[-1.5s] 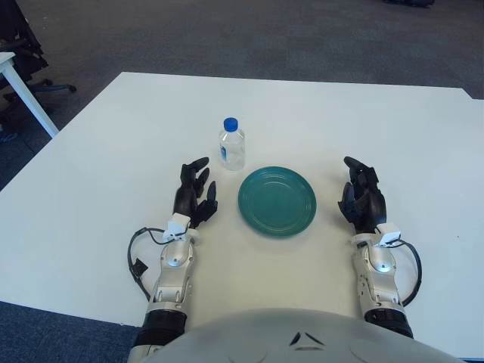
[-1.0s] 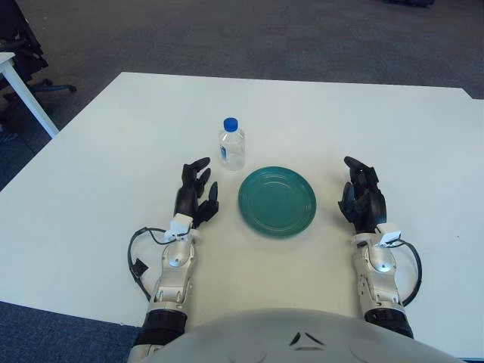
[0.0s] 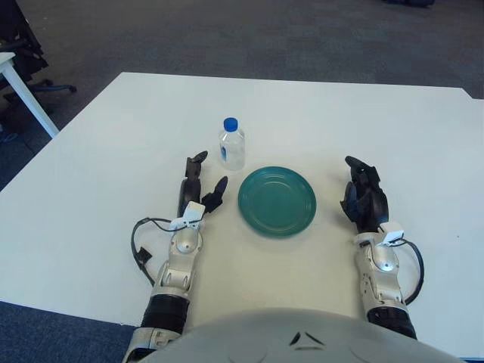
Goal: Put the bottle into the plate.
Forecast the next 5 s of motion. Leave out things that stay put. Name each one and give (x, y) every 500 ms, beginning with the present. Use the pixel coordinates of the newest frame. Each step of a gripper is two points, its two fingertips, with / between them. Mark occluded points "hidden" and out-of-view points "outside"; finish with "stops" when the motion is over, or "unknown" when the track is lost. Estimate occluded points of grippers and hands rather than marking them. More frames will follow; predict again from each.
clear bottle with blue cap: (232, 147) (232, 147) (232, 147) (232, 147) (232, 147) (234, 145) (242, 144) (250, 144) (253, 147) (256, 150) (259, 153)
green plate: (277, 201) (277, 201) (277, 201) (277, 201) (277, 201) (277, 201) (277, 201) (278, 203) (281, 206) (284, 210) (284, 211)
left gripper: (226, 177)/(206, 152) (233, 172)/(208, 145) (239, 167)/(209, 138) (244, 163)/(210, 133) (247, 159)/(211, 129) (251, 155)/(215, 126) (258, 150)/(233, 130) (263, 149)/(249, 136) (264, 152)/(251, 137) (265, 156)/(253, 138) (267, 159)/(257, 135)

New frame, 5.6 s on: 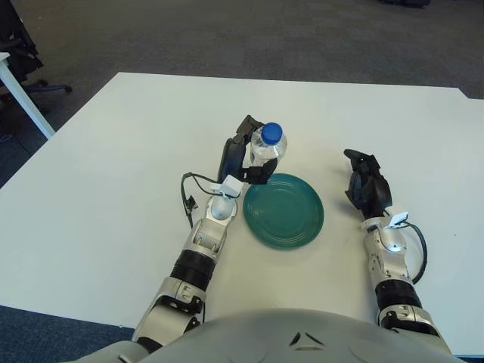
clear bottle with blue cap: (267, 150) (268, 155) (275, 170) (282, 188) (289, 198) (292, 201) (288, 196) (285, 191) (284, 189) (279, 189) (284, 188)
green plate: (284, 211) (284, 211) (284, 211) (284, 211) (283, 210) (282, 208) (280, 207) (280, 205) (272, 195) (255, 183) (253, 184)
left gripper: (276, 159)/(268, 129) (276, 166)/(272, 135) (282, 183)/(278, 150) (288, 200)/(283, 170) (294, 209)/(289, 180) (296, 212)/(291, 183) (293, 205)/(287, 179) (291, 201)/(283, 173) (292, 205)/(283, 164) (289, 209)/(279, 153) (289, 209)/(275, 146)

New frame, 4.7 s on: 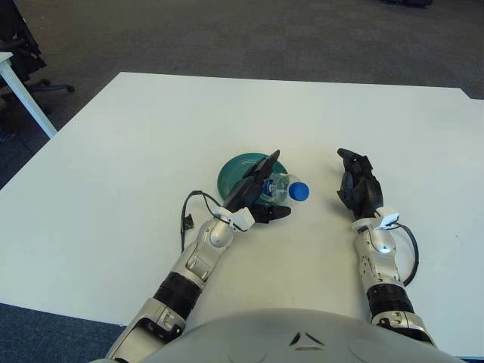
clear bottle with blue cap: (281, 189) (286, 188) (286, 185) (283, 184) (280, 183) (278, 183) (274, 184) (269, 187) (265, 189) stops
left gripper: (290, 211)/(278, 150) (287, 208)/(273, 144) (291, 206)/(275, 142) (288, 205)/(271, 142) (288, 203)/(270, 141) (289, 201)/(270, 140) (286, 193)/(269, 134) (280, 176)/(269, 121) (274, 159)/(268, 109) (244, 144)/(240, 104) (211, 135)/(212, 110)
right gripper: (346, 171)/(338, 150) (346, 172)/(337, 150) (346, 172)/(337, 150) (346, 171)/(336, 150) (346, 169)/(336, 149) (346, 169)/(336, 148) (346, 168)/(336, 147) (346, 165)/(337, 146) (346, 163)/(338, 144) (347, 160)/(339, 142) (348, 159)/(340, 140)

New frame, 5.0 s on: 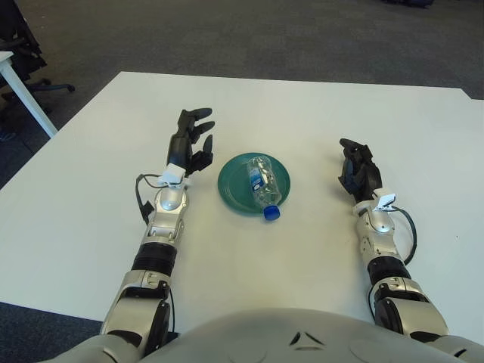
left gripper: (211, 135)/(212, 110) (188, 132)/(188, 116) (198, 144)/(198, 133) (205, 154)/(205, 145) (209, 161)/(209, 150) (212, 164)/(212, 153) (215, 167)/(213, 155) (216, 168)/(214, 155) (217, 170)/(215, 155) (217, 171)/(217, 156) (219, 171)/(219, 156)
right gripper: (348, 159)/(340, 140) (347, 159)/(340, 141) (346, 159)/(336, 142) (345, 161)/(335, 142) (343, 165)/(332, 145) (343, 166)/(331, 146) (343, 167)/(330, 147) (343, 167)/(330, 148) (344, 167)/(331, 149) (346, 169)/(334, 150) (348, 172)/(337, 154)

